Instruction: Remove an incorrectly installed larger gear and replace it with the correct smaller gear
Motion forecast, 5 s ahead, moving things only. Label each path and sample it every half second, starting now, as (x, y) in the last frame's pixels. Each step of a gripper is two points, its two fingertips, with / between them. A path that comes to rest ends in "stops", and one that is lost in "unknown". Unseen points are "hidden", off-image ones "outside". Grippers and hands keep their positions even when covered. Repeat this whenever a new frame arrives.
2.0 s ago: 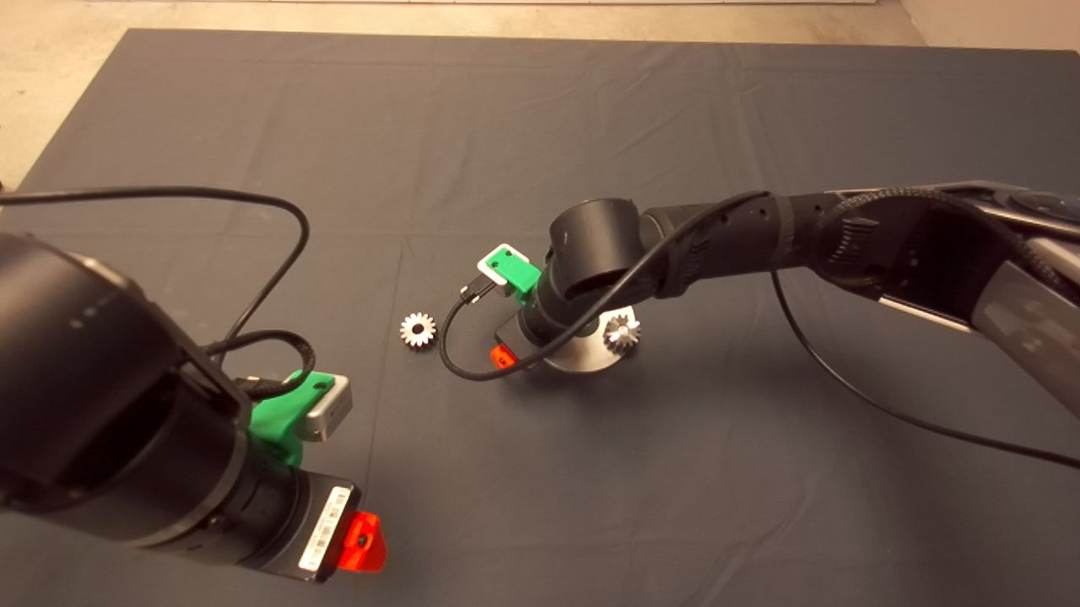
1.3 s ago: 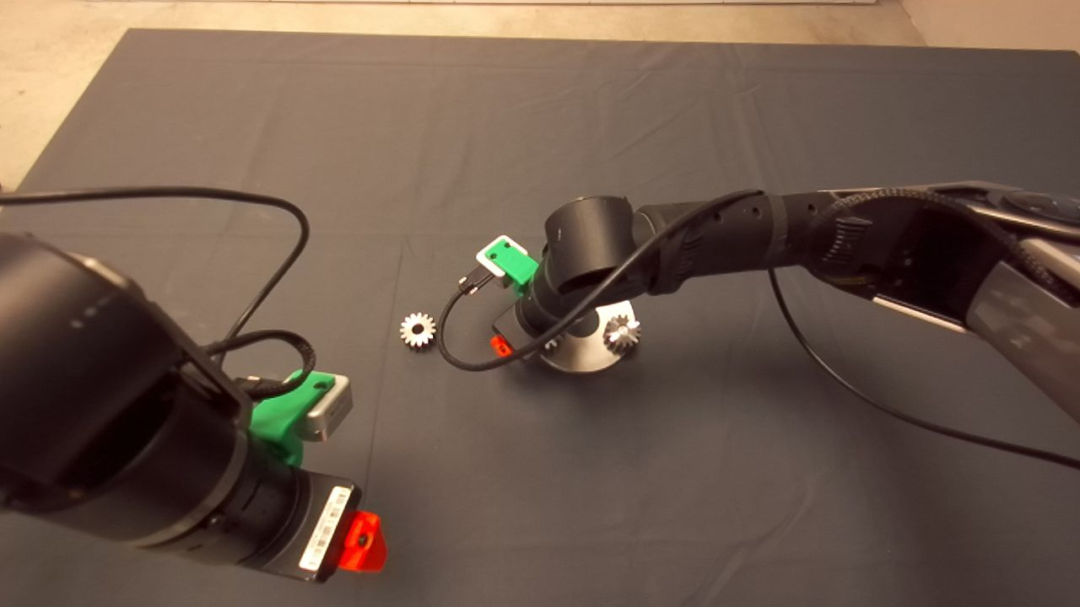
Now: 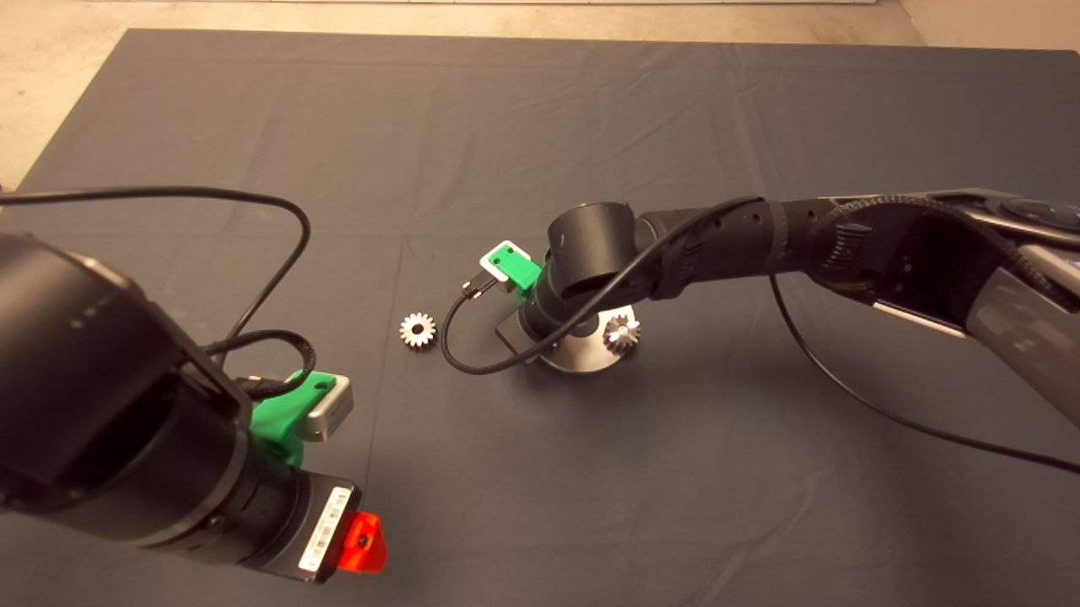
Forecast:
large dark metal gear: hidden hidden hidden hidden hidden (543, 309) (569, 293) (666, 282) (745, 268) (790, 283) hidden
robot's left gripper: (255, 540)/(371, 560) (255, 539)/(371, 560) (254, 540)/(371, 560) (254, 540)/(371, 560) (254, 540)/(371, 560) (255, 540)/(371, 560) (254, 540)/(371, 560) (266, 524)/(379, 545) (336, 428)/(433, 443) (407, 386)/(489, 398) (409, 358)/(485, 368)
robot's right gripper: (516, 350)/(552, 320) (522, 346)/(552, 321) (524, 344)/(551, 321) (524, 344)/(551, 322) (525, 340)/(551, 318) (522, 309)/(549, 286) (540, 297)/(567, 274) (645, 290)/(673, 270) (724, 264)/(756, 246) (770, 287)/(802, 269) (765, 307)/(795, 287)

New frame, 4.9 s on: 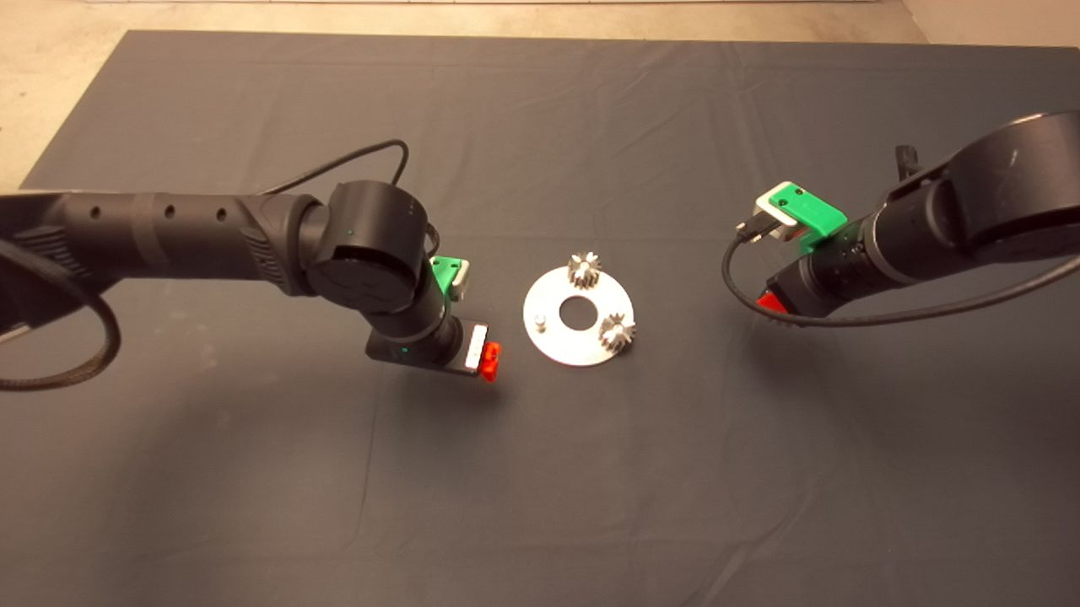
robot's left gripper: (410, 366)/(488, 375) (397, 347)/(472, 356) (372, 337)/(446, 346) (367, 329)/(440, 338) (367, 328)/(440, 338) (369, 335)/(443, 344) (368, 340)/(440, 348) (373, 339)/(443, 345) (393, 340)/(454, 341) (393, 338)/(447, 339) (398, 337)/(444, 339)
robot's right gripper: (764, 307)/(794, 287) (763, 331)/(793, 311) (759, 351)/(789, 330) (757, 363)/(788, 342) (756, 368)/(786, 346) (756, 368)/(786, 346) (756, 368)/(787, 346) (757, 368)/(787, 346) (764, 372)/(794, 350) stops

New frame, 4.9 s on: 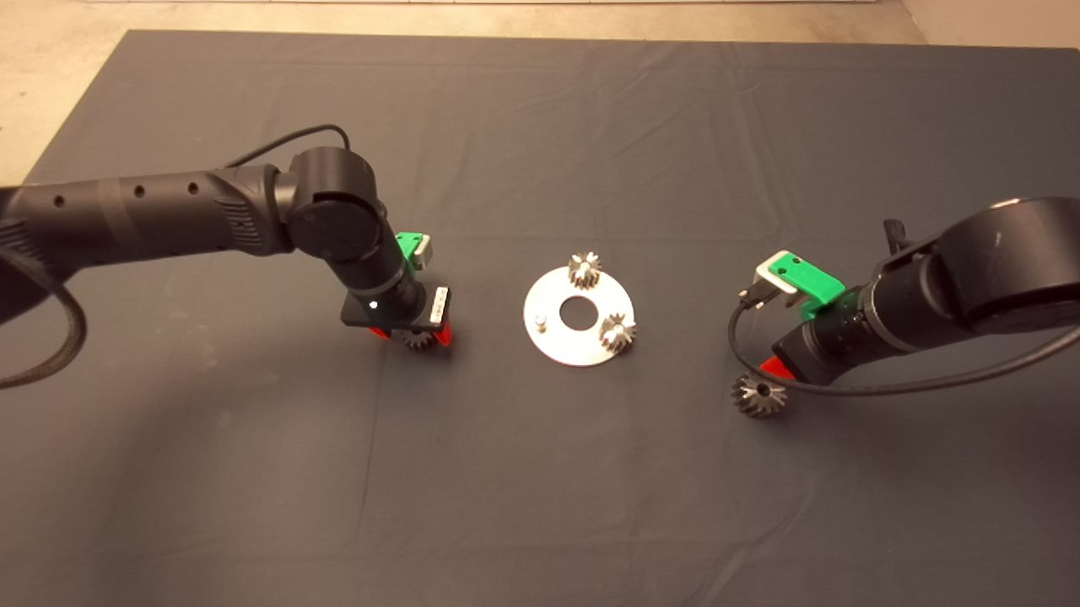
small silver gear: (417, 330) (417, 330) (417, 330) (417, 330) (429, 320) (466, 303) (504, 304) (507, 293) (503, 288) (514, 286) (526, 286)
robot's left gripper: (396, 338)/(445, 339) (402, 338)/(441, 339) (406, 338)/(437, 339) (408, 338)/(435, 339) (417, 331)/(444, 332) (442, 298)/(470, 299) (495, 309)/(525, 311) (498, 300)/(527, 300) (494, 295)/(523, 294) (498, 296)/(526, 294) (520, 294)/(548, 293)
robot's right gripper: (768, 372)/(799, 350) (768, 372)/(799, 350) (768, 372)/(799, 350) (768, 372)/(799, 350) (769, 372)/(800, 350) (785, 373)/(817, 352) (790, 373)/(822, 351) (789, 372)/(821, 350) (791, 352)/(827, 328) (788, 351)/(832, 324) (786, 359)/(833, 329)

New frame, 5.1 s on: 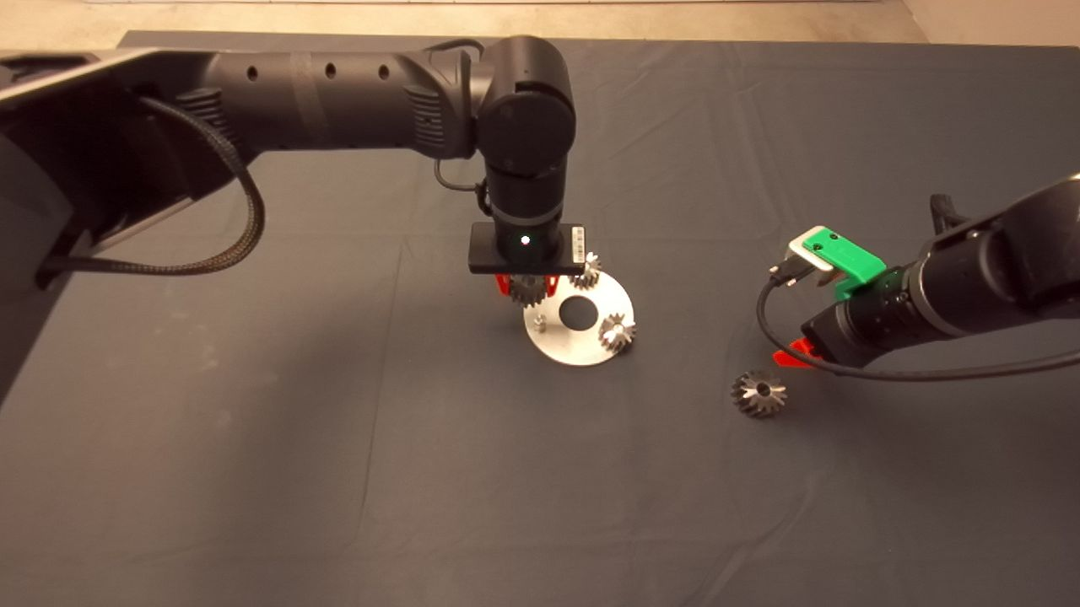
small silver gear: (530, 287) (530, 287) (527, 287) (524, 298) (523, 299) (524, 306) (527, 310) (531, 312) (550, 315) (542, 314) (535, 308)
robot's left gripper: (518, 294)/(547, 293) (518, 293)/(546, 293) (516, 292)/(545, 292) (513, 307)/(541, 307) (513, 302)/(541, 301) (514, 314)/(542, 314) (515, 314)/(543, 314) (522, 317)/(550, 316) (540, 319)/(568, 319) (532, 318)/(559, 318) (525, 311)/(552, 311)
robot's right gripper: (785, 361)/(834, 329) (785, 371)/(840, 335) (809, 381)/(871, 342) (841, 404)/(916, 368) (881, 411)/(963, 378) stops

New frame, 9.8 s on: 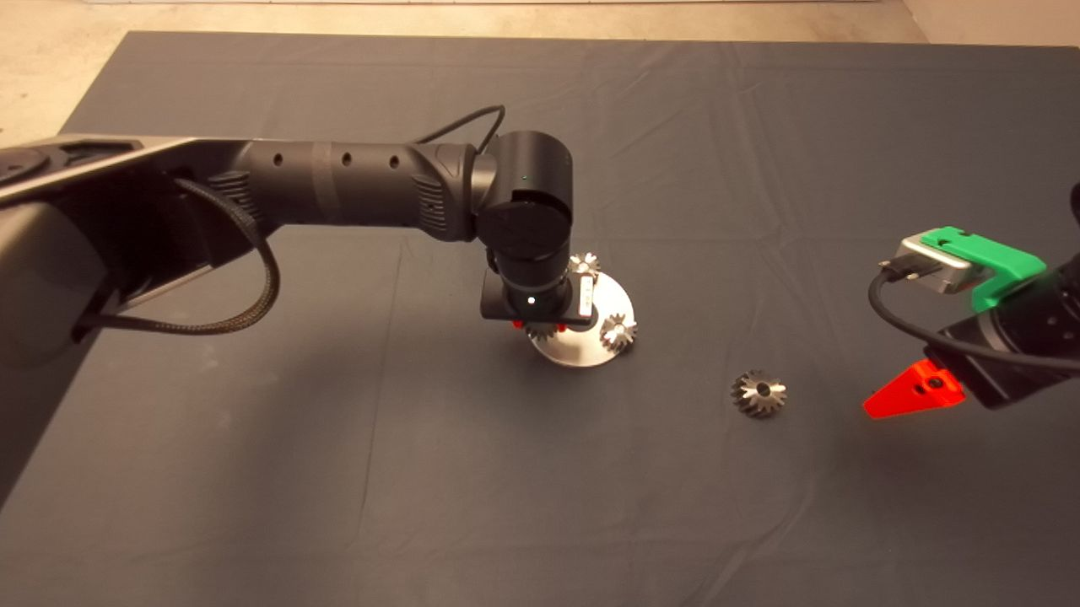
robot's left gripper: (533, 327)/(559, 327) (529, 323)/(554, 324) (528, 323)/(554, 323) (523, 323)/(555, 324) (522, 315)/(563, 319) (482, 284)/(537, 290) (383, 393)/(457, 401) (293, 450)/(385, 455) (278, 457)/(384, 463) (269, 460)/(381, 463) (263, 465)/(376, 467)
robot's right gripper: (882, 415)/(963, 381) (882, 416)/(964, 381) (882, 416)/(964, 381) (882, 416)/(964, 381) (882, 416)/(963, 381) (882, 416)/(964, 381) (885, 427)/(965, 389) (887, 437)/(965, 396) (886, 440)/(963, 398) (870, 438)/(943, 398) (861, 432)/(933, 392)

